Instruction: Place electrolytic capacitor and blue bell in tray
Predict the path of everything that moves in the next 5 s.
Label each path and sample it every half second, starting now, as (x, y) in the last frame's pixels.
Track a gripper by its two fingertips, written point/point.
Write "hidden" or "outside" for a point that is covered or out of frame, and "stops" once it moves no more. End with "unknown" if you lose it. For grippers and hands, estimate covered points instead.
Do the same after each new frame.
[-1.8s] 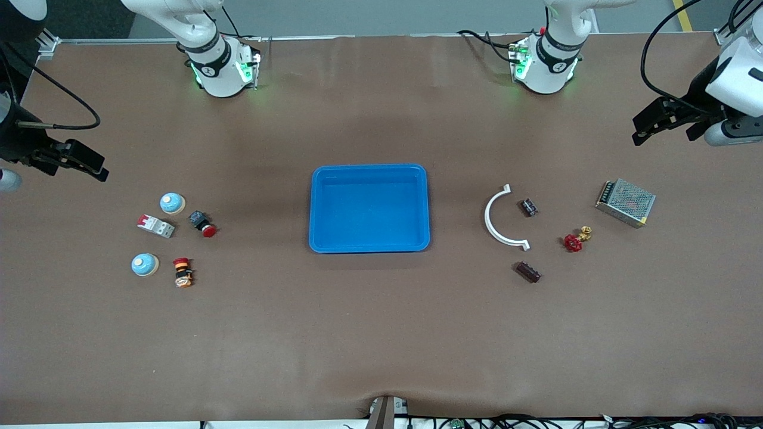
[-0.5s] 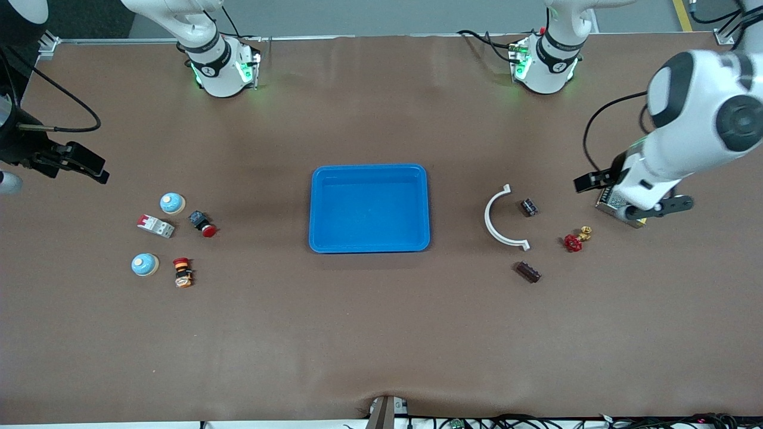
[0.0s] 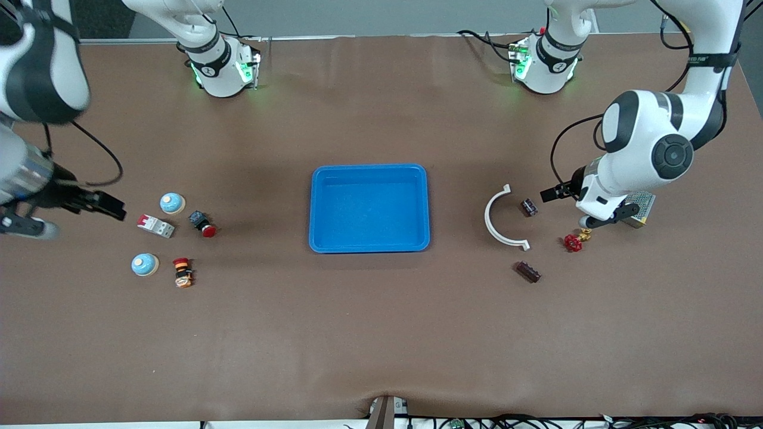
blue bell: (144, 265) (144, 265) (144, 265) (144, 265) (144, 265) (144, 266) (153, 263) (215, 259) (288, 234) (311, 214) (334, 195)
black electrolytic capacitor: (528, 207) (528, 207) (528, 209) (528, 211) (476, 207) (412, 205) (391, 207) (390, 207) (395, 205) stops
robot's left gripper: (544, 197)/(574, 187) (525, 208)/(547, 199) (523, 207)/(535, 202) (523, 212)/(532, 208) (476, 207)/(486, 200) (418, 202)/(426, 194) (395, 203)/(402, 195) (390, 207)/(403, 192) (406, 233)/(425, 208) (464, 251)/(485, 224) (526, 267)/(544, 239)
robot's right gripper: (82, 210)/(122, 217) (99, 236)/(133, 241) (118, 247)/(149, 252) (123, 255)/(153, 260) (128, 259)/(158, 263) (137, 261)/(157, 264) (145, 256)/(165, 260) (215, 247)/(231, 260) (287, 222)/(301, 237) (324, 195)/(337, 210) (335, 182)/(348, 196)

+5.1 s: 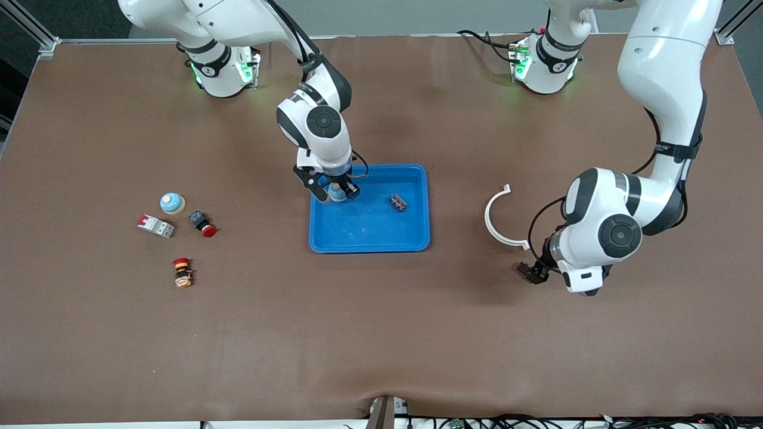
dark brown electrolytic capacitor: (528, 272) (528, 272) (528, 272) (527, 273) (490, 260) (433, 238) (415, 230) (407, 225) stops
robot's left gripper: (530, 271)/(546, 242) (525, 287)/(539, 260) (523, 281)/(532, 266) (525, 279)/(530, 270) (490, 267)/(495, 258) (433, 245)/(436, 235) (408, 233)/(409, 223) (405, 228)/(405, 219) (402, 238)/(403, 218) (425, 256)/(432, 223) (485, 250)/(507, 219)
robot's right gripper: (336, 181)/(349, 195) (334, 181)/(347, 194) (332, 182)/(348, 199) (330, 179)/(350, 200) (290, 183)/(321, 194) (231, 198)/(266, 200) (184, 202)/(216, 204) (138, 203)/(170, 204) (140, 203)/(170, 205) (149, 201)/(178, 205) (158, 201)/(185, 205)

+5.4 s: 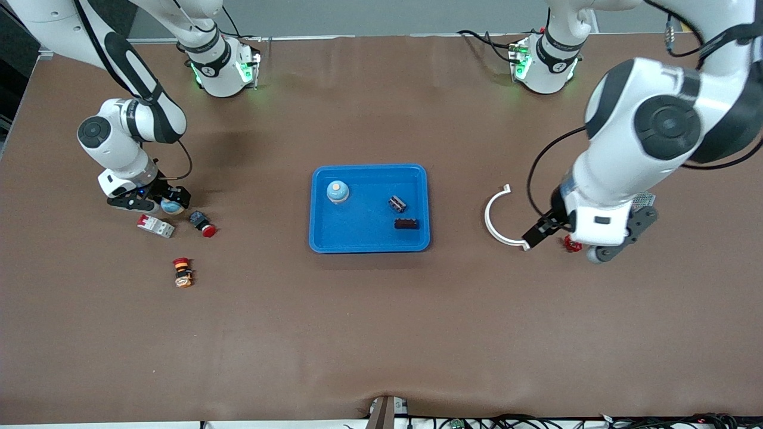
blue bell: (172, 203) (181, 199) (191, 196) (217, 194) (265, 199) (306, 212) (326, 219) (335, 218) (338, 217) stops
robot's left gripper: (531, 240)/(562, 213) (589, 225)/(630, 208) (624, 193)/(673, 183) (631, 171)/(681, 162) (627, 170)/(676, 161) (626, 166)/(675, 157) (622, 164)/(671, 155) stops
robot's right gripper: (160, 202)/(185, 205) (163, 204)/(182, 206) (181, 199)/(200, 203) (203, 187)/(222, 195) (263, 189)/(279, 202) (302, 205)/(315, 220) (320, 210)/(333, 225) (330, 208)/(343, 223) stops

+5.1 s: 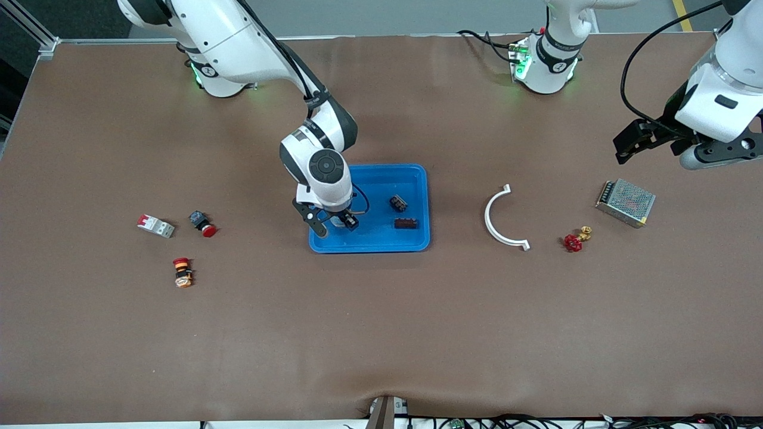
robot's right gripper: (333, 207)/(348, 224) (330, 204)/(350, 226) (293, 209)/(320, 227) (228, 231)/(260, 243) (162, 234)/(197, 240) (108, 210)/(148, 216) (63, 173)/(109, 180) (25, 156)/(74, 164) stops

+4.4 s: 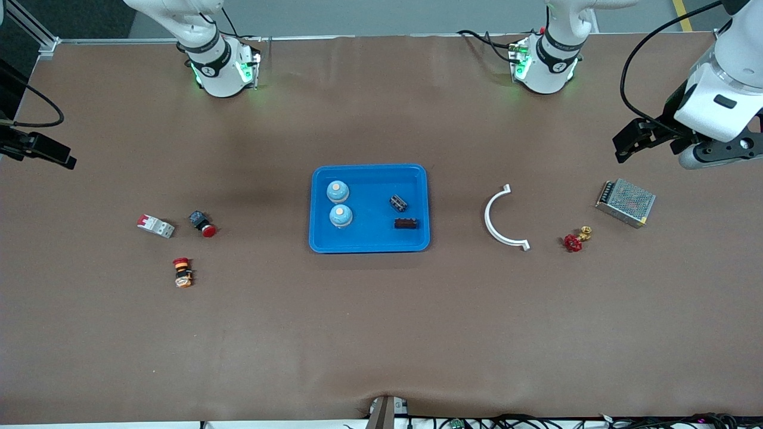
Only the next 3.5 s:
robot's right gripper: (26, 157)/(73, 165) (27, 157)/(74, 165) (26, 157)/(73, 165) (27, 157)/(74, 165) (48, 157)/(96, 162) (56, 160)/(103, 164) (65, 163)/(112, 167) (66, 163)/(113, 168)

